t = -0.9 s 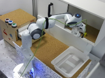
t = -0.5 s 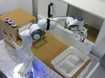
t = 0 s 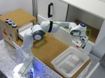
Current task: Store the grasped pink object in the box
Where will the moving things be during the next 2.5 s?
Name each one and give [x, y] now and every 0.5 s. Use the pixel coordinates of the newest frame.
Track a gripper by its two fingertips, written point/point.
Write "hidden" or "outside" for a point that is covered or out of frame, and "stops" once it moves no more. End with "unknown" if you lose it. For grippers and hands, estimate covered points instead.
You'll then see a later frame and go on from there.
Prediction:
small pinkish-red block: [77, 46] [75, 51] [73, 54] [73, 57] stops
gripper: [81, 44]/[79, 43] [78, 50]/[76, 49] [76, 53]/[74, 52] [76, 55]/[74, 53] [79, 53]/[74, 50] [78, 43]/[73, 40]

